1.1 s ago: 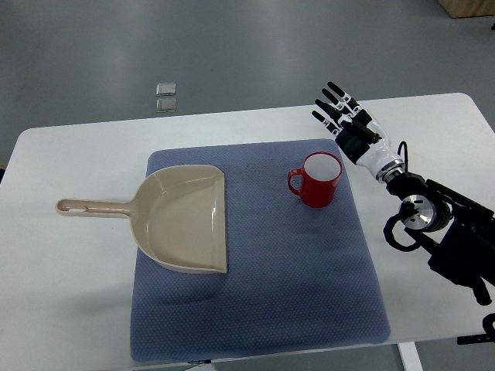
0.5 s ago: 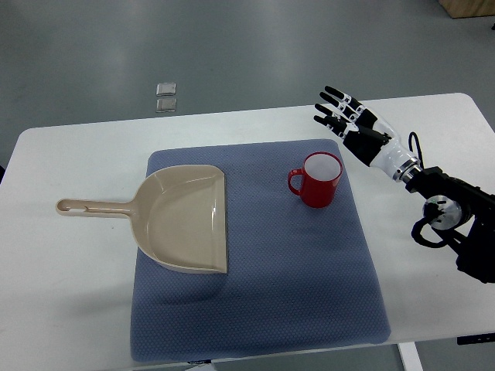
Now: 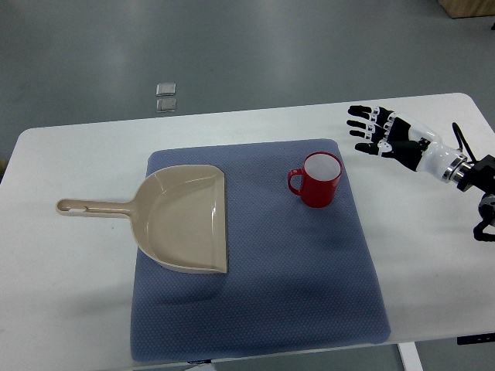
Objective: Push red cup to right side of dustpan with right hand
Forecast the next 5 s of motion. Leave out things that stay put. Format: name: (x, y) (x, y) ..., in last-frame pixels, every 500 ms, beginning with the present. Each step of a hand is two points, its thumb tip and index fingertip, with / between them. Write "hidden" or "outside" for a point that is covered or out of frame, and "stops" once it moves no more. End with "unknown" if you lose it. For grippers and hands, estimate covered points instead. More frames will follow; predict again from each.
red cup: (318, 179) (318, 179) (316, 180) (312, 182) (308, 185) (295, 190) (275, 197) (256, 204) (246, 207) stops
black and white robot hand: (356, 147)/(349, 111) (343, 173)/(333, 133) (325, 185)/(315, 145) (313, 189)/(306, 149) (302, 193)/(297, 154) (285, 199)/(281, 159) (266, 207)/(261, 165) (247, 215)/(241, 171) (237, 215)/(231, 171) (241, 201)/(236, 158) (269, 159)/(268, 123)

